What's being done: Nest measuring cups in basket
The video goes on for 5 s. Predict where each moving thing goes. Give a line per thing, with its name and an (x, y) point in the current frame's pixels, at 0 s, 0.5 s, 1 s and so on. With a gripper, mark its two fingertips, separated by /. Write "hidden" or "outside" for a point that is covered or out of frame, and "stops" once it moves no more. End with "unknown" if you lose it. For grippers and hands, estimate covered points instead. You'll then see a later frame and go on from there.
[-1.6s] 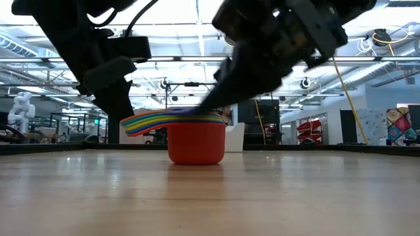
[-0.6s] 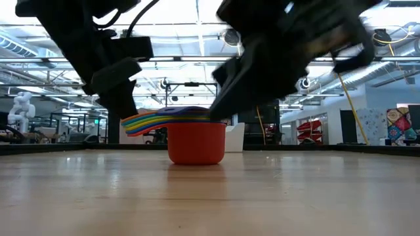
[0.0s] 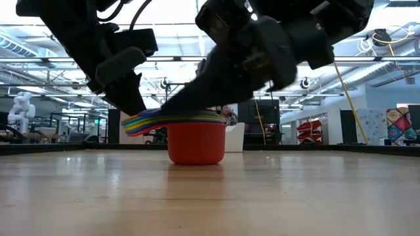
robot's left gripper: (150, 124)/(150, 124) (150, 124)/(150, 124) (148, 132)/(148, 132) (150, 131)/(150, 131) (153, 129)/(153, 129) (152, 130)/(153, 130) (155, 86)/(155, 85) (140, 77)/(141, 68) (139, 98)/(150, 70) (151, 127)/(163, 107) (152, 126)/(163, 114)
robot's right gripper: (163, 110)/(163, 110) (179, 59)/(179, 59) (182, 94)/(182, 94) (159, 106)/(159, 106) (156, 103)/(156, 103) (153, 95)/(153, 95) (151, 58)/(151, 63) (242, 39)/(234, 45) (291, 48)/(282, 57) (299, 58)/(289, 67) (299, 57)/(290, 67)

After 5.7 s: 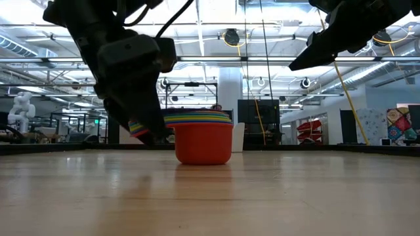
robot's left gripper: (153, 146)/(164, 139) (157, 145)/(169, 139) (158, 145)/(167, 140) (159, 144)/(165, 141) (160, 144)/(166, 141) (170, 139)/(177, 134) (169, 141)/(175, 135) (164, 143)/(170, 138) (161, 145)/(163, 143) stops

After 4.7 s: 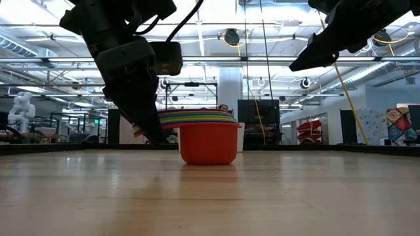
stack of colorful measuring cups: (198, 135) (199, 135) (206, 131) (214, 107) (206, 86) (205, 89) (205, 91) (206, 91) (206, 91) (206, 88) (206, 82)
purple measuring cup: (190, 117) (191, 117) (198, 114) (207, 93) (200, 73) (199, 77) (200, 79) (201, 80) (202, 81) (202, 79) (201, 74)
robot's left gripper: (161, 145)/(161, 143) (160, 145)/(161, 143) (171, 140)/(173, 138) (185, 124)/(188, 121) (184, 94)/(187, 90) (181, 96)/(184, 93) (181, 98)/(184, 95) (184, 99)/(187, 97) (188, 99)/(190, 96) (190, 96)/(193, 94) (190, 86)/(192, 83)
robot's right gripper: (299, 57)/(290, 68) (299, 57)/(290, 68) (299, 57)/(290, 68) (299, 57)/(291, 68) (300, 59)/(292, 70) (306, 74)/(297, 85) stops

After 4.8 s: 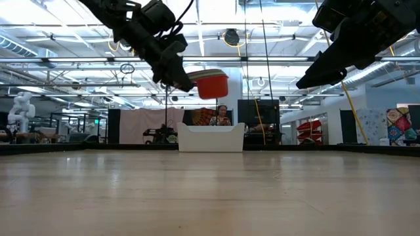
stack of colorful measuring cups: (206, 83) (205, 80) (210, 91) (215, 102) (217, 107) (214, 113) (211, 125) (209, 131) (208, 135) stops
purple measuring cup: (201, 75) (201, 72) (206, 83) (212, 95) (213, 99) (211, 106) (208, 117) (206, 124) (205, 128) stops
robot's left gripper: (189, 91)/(192, 89) (189, 86)/(191, 84) (195, 97)/(197, 95) (203, 105)/(205, 103) (201, 110)/(203, 108) (198, 111)/(200, 109) (197, 129)/(199, 127) (196, 136)/(199, 134) stops
robot's right gripper: (305, 73)/(297, 85) (305, 72)/(298, 86) (302, 67)/(295, 82) stops

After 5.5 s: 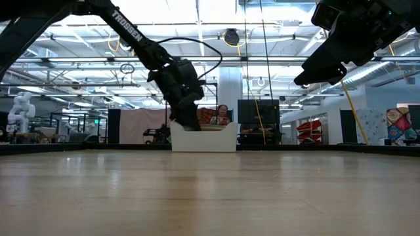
robot's left gripper: (196, 133)/(200, 131) (196, 129)/(200, 126) (198, 122)/(202, 120) (209, 95)/(211, 92) (211, 116)/(211, 116) (210, 138)/(210, 138) (215, 133)/(215, 133) (216, 133)/(216, 133) (226, 96)/(226, 96) (207, 37)/(207, 37) (184, 57)/(184, 57)
robot's right gripper: (302, 67)/(295, 81) (302, 66)/(295, 81) (302, 67)/(295, 81) (302, 67)/(295, 81) (301, 65)/(294, 80) (301, 66)/(295, 81) (301, 66)/(295, 81) (301, 67)/(295, 81) (303, 71)/(296, 84) (308, 26)/(301, 42) (322, 48)/(316, 61)

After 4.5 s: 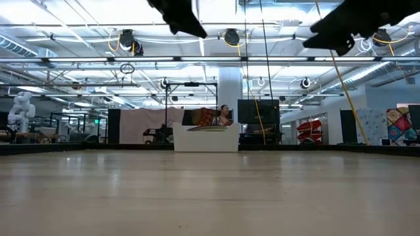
robot's left gripper: (207, 37)/(207, 37) (184, 57)/(184, 57) (162, 70)/(162, 70) (152, 92)/(152, 92) (138, 104)/(137, 104) (133, 109)/(133, 109) (116, 122)/(116, 122) (107, 104)/(107, 103) (100, 107)/(100, 107) (98, 87)/(98, 87) (97, 71)/(97, 71)
robot's right gripper: (308, 26)/(301, 42) (322, 48)/(316, 61) (312, 65)/(309, 74) (306, 79)/(303, 87) (308, 90)/(306, 98) (309, 95)/(307, 103) (312, 82)/(308, 88) (319, 88)/(319, 88) (324, 74)/(324, 74) (328, 69)/(328, 69) (328, 71)/(328, 71)

